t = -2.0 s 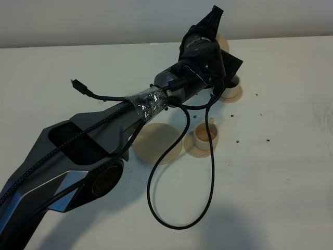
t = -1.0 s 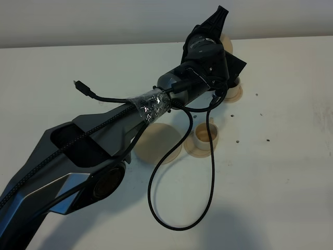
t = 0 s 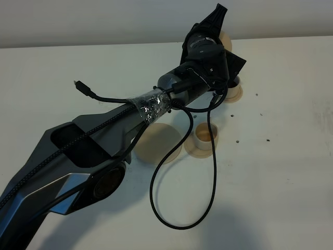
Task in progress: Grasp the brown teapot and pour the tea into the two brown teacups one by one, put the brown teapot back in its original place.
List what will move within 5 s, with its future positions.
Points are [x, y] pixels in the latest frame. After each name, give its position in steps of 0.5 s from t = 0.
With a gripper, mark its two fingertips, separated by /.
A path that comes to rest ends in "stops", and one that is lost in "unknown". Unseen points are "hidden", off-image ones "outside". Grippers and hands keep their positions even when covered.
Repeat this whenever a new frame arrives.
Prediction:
brown teapot: [213, 49] [214, 49] [214, 49] [215, 49] [216, 50] [216, 50] [213, 57] [204, 60] [190, 66] [189, 65] [188, 64]
black gripper: [202, 40]/[206, 36] [203, 40]/[207, 36] [203, 40]/[207, 36] [203, 40]/[207, 37] [205, 41]/[209, 37] [205, 41]/[209, 38] [200, 48]/[204, 45] [187, 53]/[190, 49] [169, 67]/[171, 62] [167, 67]/[169, 61] [166, 66]/[167, 61]

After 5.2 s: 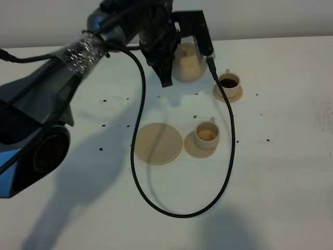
brown teapot: [188, 63] [198, 66] [204, 68] [200, 74] [189, 83] [177, 92] [178, 97] [179, 102] [184, 100] [190, 98] [196, 95]
black gripper: [165, 66]/[166, 60] [174, 68]/[176, 63] [181, 70]/[183, 65] [176, 75]/[178, 70] [164, 83]/[166, 78] [153, 91]/[155, 86] [154, 97]/[156, 91] [155, 101]/[157, 96] [163, 95]/[166, 90] [172, 89]/[175, 85] [180, 82]/[184, 79]

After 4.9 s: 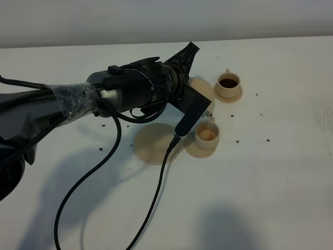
brown teapot: [195, 96] [198, 91] [200, 88] [205, 90] [205, 97] [206, 97] stops
black gripper: [178, 84]/[183, 80] [183, 77]/[188, 74] [187, 73]/[191, 70] [193, 74]/[198, 71] [195, 80]/[199, 77] [195, 80]/[200, 77] [195, 79]/[200, 76] [197, 78]/[201, 75] [199, 77]/[203, 75] stops

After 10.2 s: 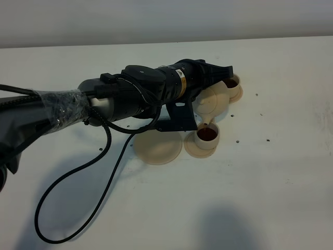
brown teapot: [210, 96] [212, 98] [212, 98] [212, 98] [213, 98] [210, 94] [200, 84] [189, 74] [192, 82] [194, 88] [189, 88]
black gripper: [204, 77]/[210, 76] [207, 79]/[212, 77] [207, 79]/[212, 77] [207, 79]/[212, 77] [206, 79]/[211, 77] [201, 76]/[206, 74] [183, 73]/[188, 70] [167, 71]/[170, 66] [168, 81]/[171, 76] [169, 89]/[171, 84] [164, 89]/[166, 83]

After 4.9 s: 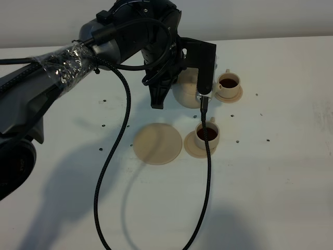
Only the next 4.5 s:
brown teapot: [192, 87] [178, 90] [168, 100] [164, 110] [160, 121] [156, 131] [155, 135] stops
black gripper: [167, 88]/[169, 83] [153, 90]/[155, 85] [143, 100]/[145, 95] [139, 112]/[141, 107] [136, 123]/[137, 118] [133, 134]/[135, 129] [132, 137]/[134, 132] [131, 139]/[133, 134] [131, 140]/[132, 135] [134, 147]/[135, 131]

